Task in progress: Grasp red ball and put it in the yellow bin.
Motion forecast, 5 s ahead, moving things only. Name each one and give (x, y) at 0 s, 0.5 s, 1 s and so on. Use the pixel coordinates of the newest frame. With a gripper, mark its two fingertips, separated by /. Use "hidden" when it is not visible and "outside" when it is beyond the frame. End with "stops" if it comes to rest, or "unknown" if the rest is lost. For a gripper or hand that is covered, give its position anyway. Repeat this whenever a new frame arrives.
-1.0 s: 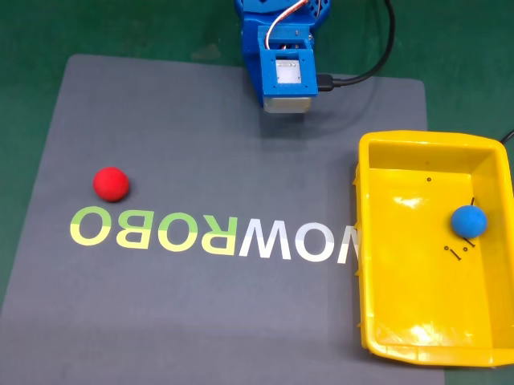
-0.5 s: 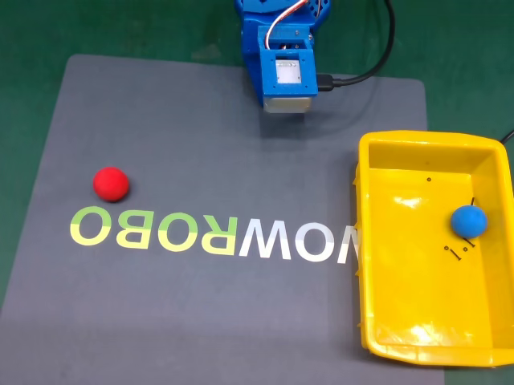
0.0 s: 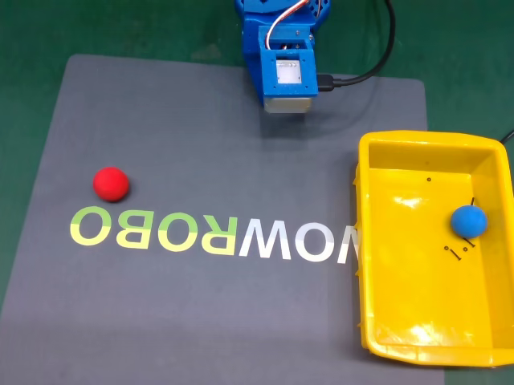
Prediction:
red ball: (111, 184) (111, 184) (111, 184) (111, 184) (107, 182) (101, 179) (105, 182) (181, 206) (371, 192) (434, 193) (424, 239)
blue gripper: (263, 107)/(274, 107) (263, 113)/(274, 111) (183, 118)/(229, 136) (116, 141)/(178, 166) (91, 159)/(145, 182) (86, 166)/(128, 185) (90, 177)/(123, 194) (161, 203)/(202, 215) (348, 202)/(392, 190) (418, 197)/(461, 175) (402, 201)/(461, 176)

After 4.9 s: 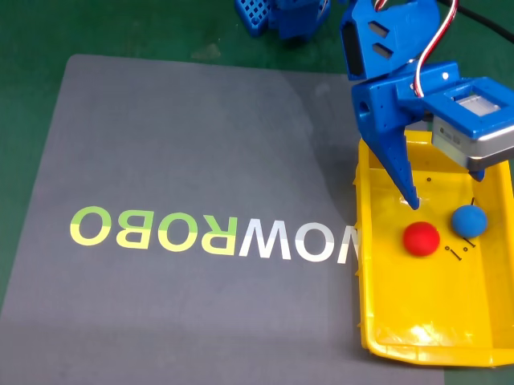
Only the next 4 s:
red ball: (421, 239) (435, 240) (443, 241) stops
blue gripper: (415, 209)/(479, 180) (349, 169)/(389, 156) (290, 138)/(309, 136) (263, 123)/(274, 122) (267, 112)/(277, 111) (267, 107)/(277, 107) stops

